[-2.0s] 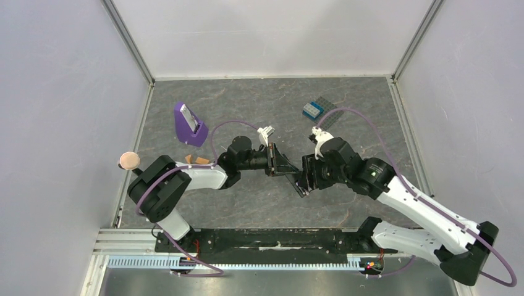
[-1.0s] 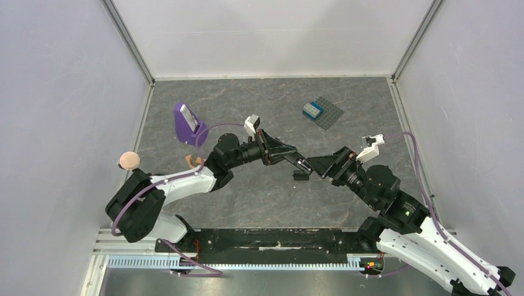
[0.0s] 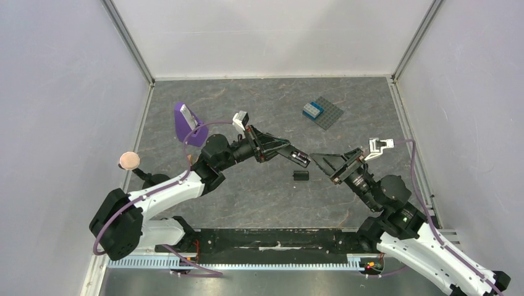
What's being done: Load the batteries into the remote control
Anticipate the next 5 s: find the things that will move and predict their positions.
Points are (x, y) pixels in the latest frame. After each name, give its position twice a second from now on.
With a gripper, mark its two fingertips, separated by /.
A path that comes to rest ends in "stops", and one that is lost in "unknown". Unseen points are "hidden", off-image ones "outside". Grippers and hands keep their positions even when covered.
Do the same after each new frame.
black remote control: (287, 150) (288, 150) (288, 150) (288, 151) (281, 153) (268, 155) (249, 161) (236, 162) (229, 162) (231, 163) (242, 166)
small battery: (300, 158) (302, 156) (302, 157) (301, 159) (292, 175) (280, 199) (280, 199) hidden hidden hidden hidden
robot's left gripper: (290, 143)/(289, 142) (288, 142)/(288, 140) (288, 142)/(288, 140) (289, 143)/(289, 142) (288, 145)/(288, 144) (267, 150)/(268, 149) (251, 157)/(252, 156) (236, 157)/(237, 157) (227, 156)/(228, 156) (230, 157)/(232, 157) (243, 159)/(244, 159)
robot's right gripper: (309, 153)/(313, 157) (312, 155)/(312, 157) (312, 156)/(312, 157) (309, 156)/(309, 157) (307, 156)/(307, 158) (295, 169)/(304, 173) (289, 205)/(301, 198) (279, 207)/(284, 193) (280, 197)/(281, 189) (281, 196)/(281, 194) (284, 195)/(284, 194)

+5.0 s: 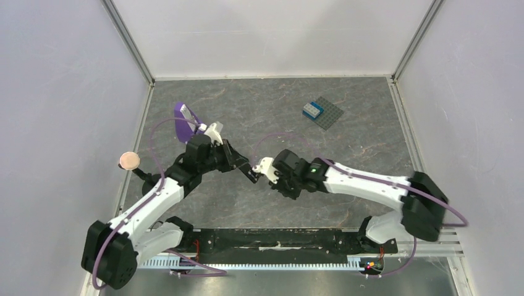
black remote control: (243, 166) (270, 181) (279, 189) (278, 192) stops
robot's left gripper: (246, 160)/(247, 160) (278, 176)/(279, 176) (285, 184)/(286, 183) (284, 188)/(284, 188) stops
robot's right gripper: (284, 194)/(284, 193) (287, 195)/(288, 194) (294, 203)/(295, 202) (294, 206)/(295, 205) (291, 205)/(292, 204) (291, 207)/(295, 205) (289, 204)/(294, 201) (297, 212)/(298, 211) (295, 210)/(296, 210) stops

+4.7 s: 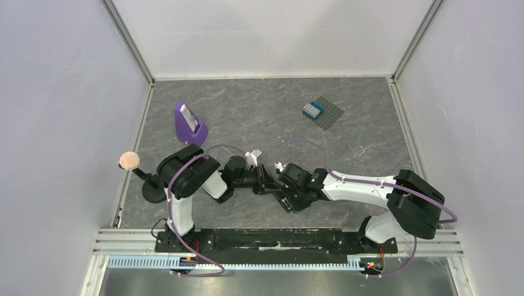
black remote control: (278, 195) (278, 195) (277, 194) (277, 194) (279, 186) (281, 170) (282, 158) (282, 157) (282, 158) stops
small battery: (287, 204) (287, 204) (287, 203) (287, 203) (288, 195) (291, 177) (293, 164) (293, 162) (292, 163) (292, 165) (290, 166)
robot's left gripper: (283, 189)/(284, 189) (283, 189)/(283, 188) (282, 188)/(283, 188) (282, 189)/(282, 189) (284, 182)/(284, 181) (285, 161)/(286, 160) (282, 149)/(282, 148) (283, 149)/(283, 148) (282, 151)/(282, 149) stops
robot's right gripper: (294, 209)/(294, 209) (294, 210)/(294, 210) (292, 211)/(292, 211) (294, 211)/(294, 211) (289, 200)/(299, 196) (288, 170)/(301, 170) (293, 154)/(299, 159) (292, 155)/(296, 160) (291, 158)/(291, 159) (289, 156)/(293, 162) (292, 162)/(296, 167)

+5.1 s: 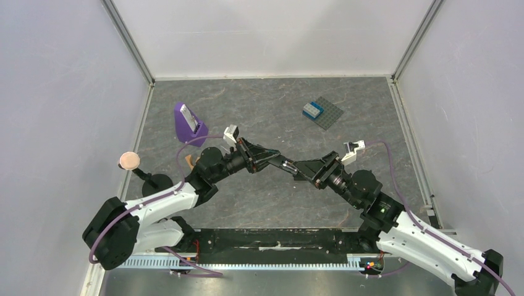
black remote control: (281, 162) (280, 165) (272, 173) (267, 178) (260, 175) (253, 169) (251, 168) (249, 174) (247, 180) (245, 186) (250, 187)
black battery cover: (301, 175) (301, 175) (301, 175) (301, 175) hidden hidden (300, 177) (283, 185) (272, 189) (270, 182) (274, 182)
small battery: (290, 167) (289, 170) (282, 182) (277, 189) (271, 185) (264, 177) (262, 175) (259, 181) (257, 188) (255, 194) (259, 194)
robot's left gripper: (279, 153)/(279, 152) (279, 155)/(279, 154) (275, 167)/(276, 167) (272, 174)/(273, 175) (264, 169)/(264, 169) (255, 160)/(256, 160) (253, 161)/(254, 161) (251, 166)/(252, 166) (249, 174)/(250, 174) (247, 180)/(248, 180) (253, 182)/(254, 181)
robot's right gripper: (293, 163)/(296, 167) (293, 165)/(294, 166) (302, 156)/(315, 160) (298, 159)/(319, 154) (299, 186)/(313, 177) (298, 181)/(303, 175) (298, 178)/(298, 178) (278, 181)/(278, 181) (270, 186)/(270, 186) (268, 178)/(268, 178) (272, 179)/(272, 179)

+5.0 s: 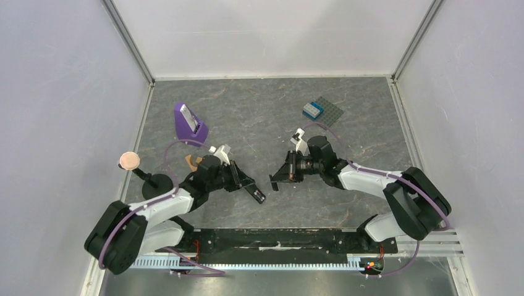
black battery cover: (273, 182) (276, 182) (276, 182) (275, 180) (275, 179) (275, 180) (267, 177) (259, 164) stops
robot's left gripper: (252, 181)/(254, 181) (257, 177)/(259, 176) (247, 185)/(253, 181) (242, 189)/(249, 182) (235, 194)/(243, 183) (227, 202)/(236, 191) (252, 180)/(261, 180) (261, 170)/(267, 175) (265, 166)/(269, 169) stops
robot's right gripper: (272, 180)/(272, 180) (274, 179)/(274, 179) (274, 179)/(274, 179) (274, 177)/(274, 177) (274, 176)/(274, 176) (274, 177)/(274, 177) (266, 174)/(266, 174) (261, 163)/(261, 163) (261, 163)/(261, 163) (261, 162)/(261, 162) (263, 158)/(264, 161)

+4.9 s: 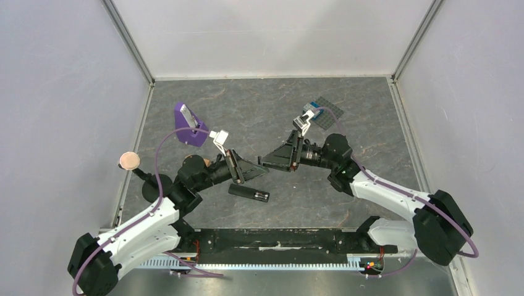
black battery cover: (260, 164) (251, 158) (244, 157) (241, 158) (240, 159) (252, 159) (265, 188) (268, 204) (269, 199) (264, 197) (261, 196)
robot's left gripper: (266, 168)/(268, 169) (259, 165)/(261, 162) (253, 163)/(252, 156) (251, 162)/(249, 155) (250, 163)/(248, 156) (249, 167)/(246, 155) (236, 185)/(239, 174) (237, 187)/(246, 180) (239, 185)/(247, 178) (239, 189)/(248, 182) (237, 195)/(246, 188)
robot's right gripper: (262, 159)/(263, 163) (265, 162)/(272, 157) (251, 173)/(263, 164) (242, 168)/(252, 162) (242, 165)/(244, 164) (249, 164)/(249, 164) (268, 192)/(268, 192) (269, 209)/(269, 209) (270, 201)/(270, 201) (268, 202)/(268, 202) (262, 197)/(262, 197)

